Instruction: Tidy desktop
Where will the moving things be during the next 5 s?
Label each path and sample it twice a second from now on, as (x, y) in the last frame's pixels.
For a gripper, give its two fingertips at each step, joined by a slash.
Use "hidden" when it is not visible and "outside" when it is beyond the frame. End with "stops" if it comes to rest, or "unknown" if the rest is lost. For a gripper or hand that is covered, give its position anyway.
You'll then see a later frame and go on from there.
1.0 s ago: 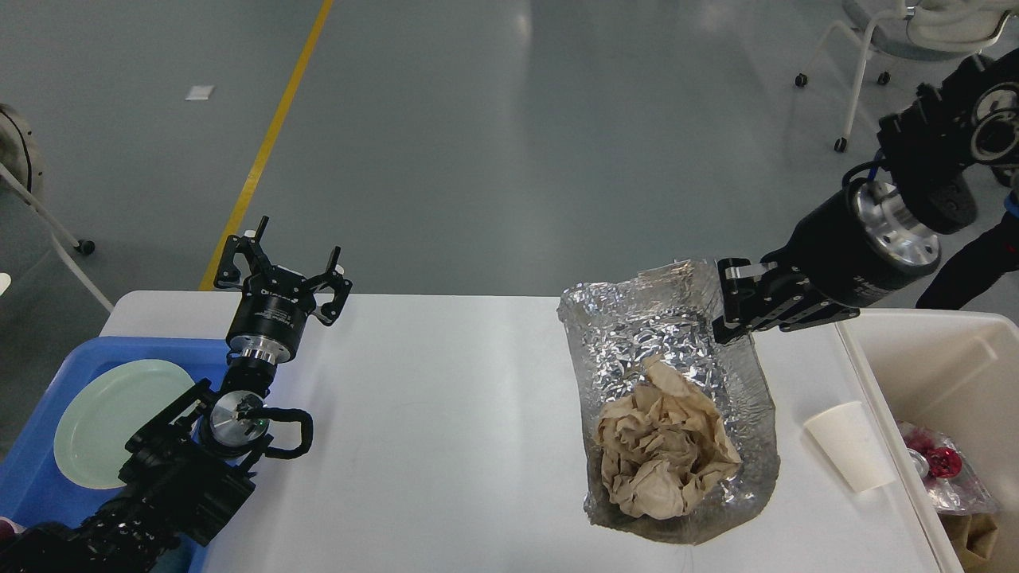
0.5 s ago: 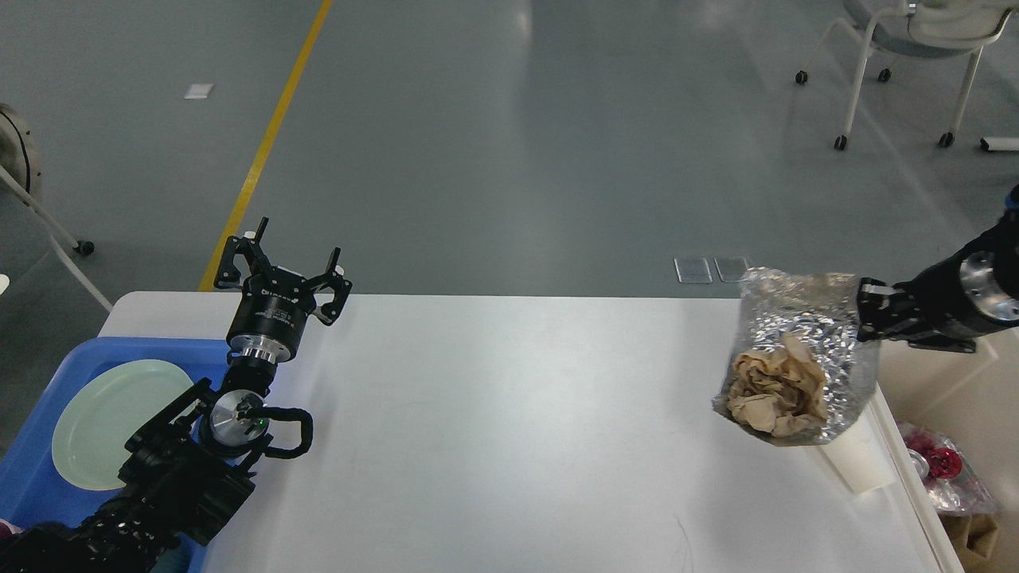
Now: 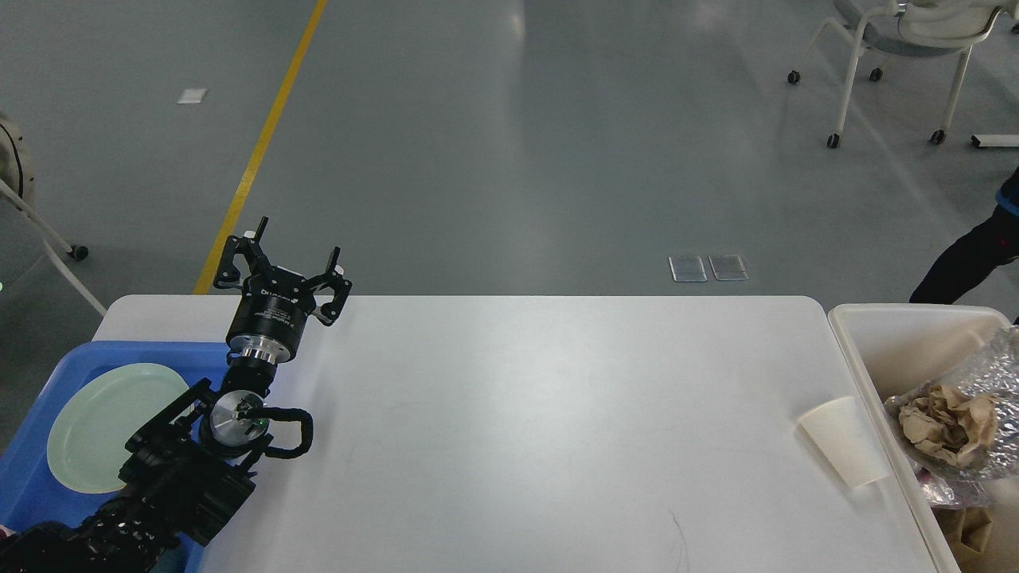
aluminum foil tray: (965, 411) (945, 426) (928, 441) stops
white paper cup: (847, 446) (847, 446) (847, 446) (847, 446) (847, 446) (852, 437) (860, 420) (857, 410) (816, 363) (819, 335) (914, 329)
robot's right gripper: outside outside (855, 251)/(910, 293) (715, 397)/(785, 419) (832, 430)/(902, 449) (810, 440)/(875, 448) (822, 445)/(868, 443) (850, 444)/(850, 444) (836, 405)/(836, 405) (724, 379)/(724, 379) (1001, 363)/(1001, 363)

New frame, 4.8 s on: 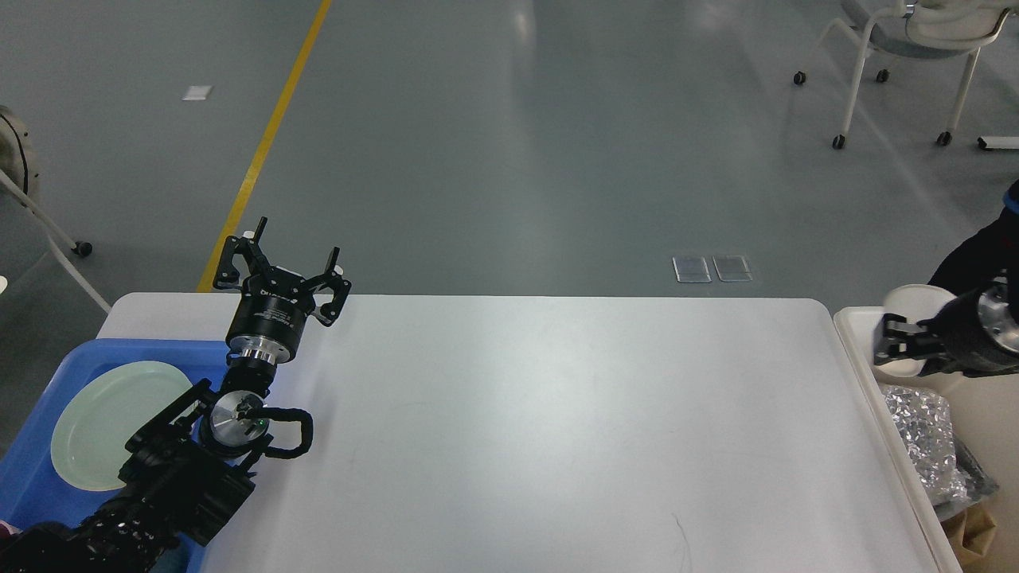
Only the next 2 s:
robot's right gripper: (867, 365)/(867, 365) (947, 419)/(1017, 452) (942, 361)/(1010, 392) (785, 99)/(802, 161) unknown

